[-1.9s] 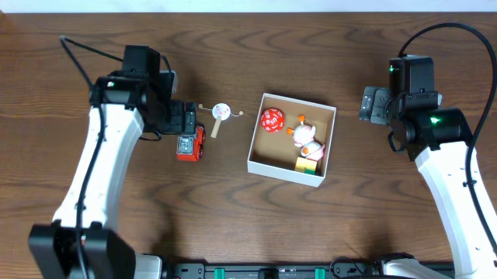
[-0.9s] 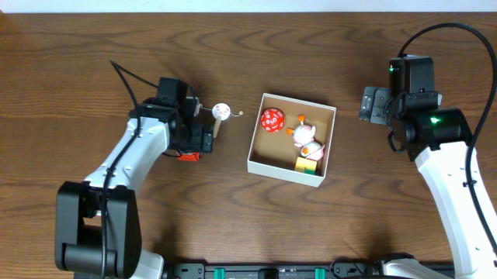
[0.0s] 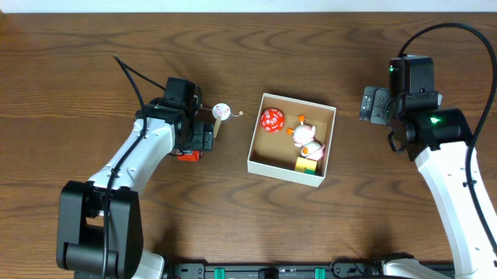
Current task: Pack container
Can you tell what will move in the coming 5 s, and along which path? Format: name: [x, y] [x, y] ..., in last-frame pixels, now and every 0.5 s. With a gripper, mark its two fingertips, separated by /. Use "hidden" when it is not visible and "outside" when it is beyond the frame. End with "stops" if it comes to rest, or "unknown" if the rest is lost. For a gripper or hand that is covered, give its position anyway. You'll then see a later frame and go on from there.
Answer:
red toy fire truck: [190, 143] [190, 143] [190, 143] [190, 143] [188, 142] [185, 139] [228, 127] hidden hidden hidden hidden
robot's left gripper: [171, 138]/[206, 141] [171, 141]/[206, 144] [172, 139]/[206, 142] [173, 143]/[207, 146] [182, 143]/[197, 145] [173, 137]/[191, 139] [218, 121]/[236, 132] [269, 141]/[277, 160] [281, 136]/[285, 155] [275, 144]/[278, 163] [271, 148]/[274, 167]

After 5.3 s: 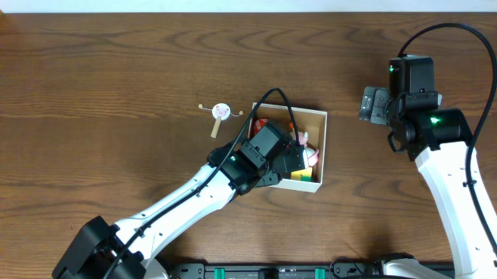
white cardboard box: [287, 147] [287, 147] [283, 151] [280, 155] stops
red many-sided die: [264, 129] [264, 130] [259, 133] [254, 137] stops
robot's left gripper: [271, 148]/[274, 167] [270, 145]/[274, 170] [273, 145]/[276, 170] [269, 139]/[274, 172] [260, 108]/[279, 140] [184, 93]/[219, 102] [189, 114]/[220, 121] [197, 115]/[226, 125] [202, 116]/[228, 126] [208, 121]/[225, 127] [216, 124]/[217, 124]

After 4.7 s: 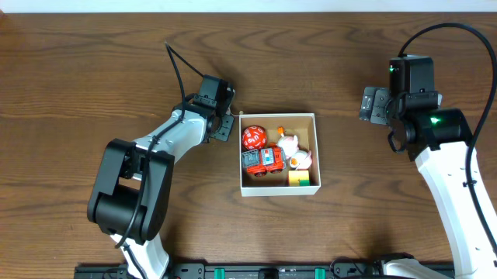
small rattle drum with wooden handle: [220, 118] [217, 119] hidden hidden hidden hidden hidden [288, 143] stops
robot's left gripper: [213, 122]/[222, 126] [211, 124]/[212, 124] [207, 102]/[209, 102] [257, 124]/[259, 126] [279, 140]/[279, 142] [282, 138]/[283, 145] [280, 116]/[289, 148] [205, 75]/[242, 92] [160, 78]/[202, 83] stops
robot's right gripper: [372, 97]/[417, 104] [372, 97]/[417, 104] [372, 97]/[417, 104] [372, 97]/[417, 104] [372, 97]/[417, 104] [372, 97]/[417, 104] [372, 97]/[417, 104] [372, 97]/[417, 104] [372, 97]/[417, 104] [372, 97]/[417, 104] [407, 99]/[462, 111]

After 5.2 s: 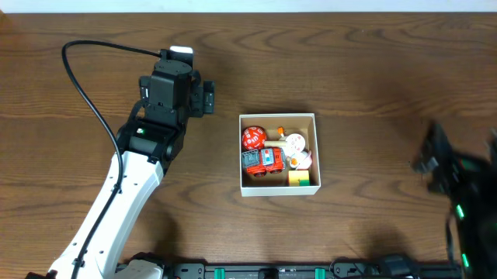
robot's left gripper: [159, 78]/[202, 83] [159, 78]/[202, 83] [159, 78]/[202, 83] [159, 78]/[202, 83] [159, 78]/[202, 83] [159, 78]/[202, 83] [159, 78]/[202, 83] [123, 92]/[176, 94] [46, 197]/[111, 189] [102, 160]/[151, 154] [125, 161]/[167, 157]
robot's right gripper: [438, 125]/outside [444, 194]/outside [393, 153]/[438, 161] [374, 154]/[413, 160] stops

